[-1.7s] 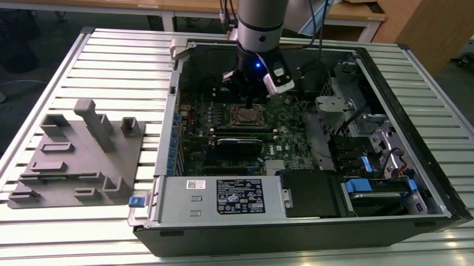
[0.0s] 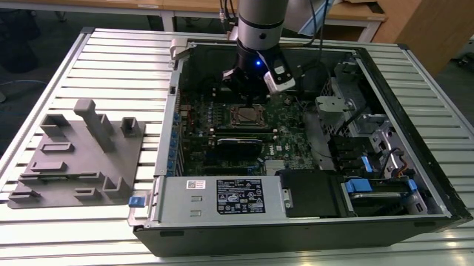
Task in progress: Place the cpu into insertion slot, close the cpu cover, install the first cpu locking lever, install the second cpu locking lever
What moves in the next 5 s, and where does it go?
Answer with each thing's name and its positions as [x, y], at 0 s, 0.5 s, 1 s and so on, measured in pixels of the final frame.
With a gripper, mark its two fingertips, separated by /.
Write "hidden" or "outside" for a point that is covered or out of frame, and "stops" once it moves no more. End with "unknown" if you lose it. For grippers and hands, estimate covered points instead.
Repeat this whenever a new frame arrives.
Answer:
gripper: [249, 104]/[249, 104] [249, 105]/[249, 105] [250, 108]/[249, 108] [250, 111]/[250, 111] [250, 113]/[250, 113] [250, 113]/[250, 113] [250, 112]/[250, 112] [251, 113]/[250, 113] [251, 115]/[251, 115] [250, 116]/[250, 116] [246, 117]/[246, 117]

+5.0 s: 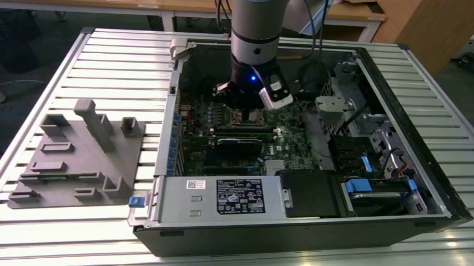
gripper: [246, 117]/[246, 117] [244, 119]/[244, 119] [243, 120]/[243, 120] [243, 120]/[242, 120] [242, 120]/[242, 120] [241, 121]/[241, 121] [240, 122]/[240, 122] [239, 124]/[239, 124] [237, 125]/[237, 125] stops

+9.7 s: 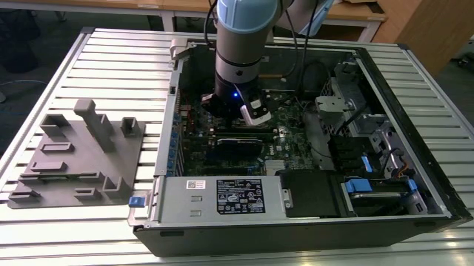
gripper: [229, 124]/[229, 124] [229, 124]/[228, 124] [228, 124]/[228, 124] [228, 125]/[228, 125] [228, 125]/[228, 125] [228, 125]/[228, 125] [229, 123]/[228, 123] [229, 121]/[228, 121] [229, 120]/[229, 120] [233, 119]/[233, 119] [239, 119]/[239, 119]

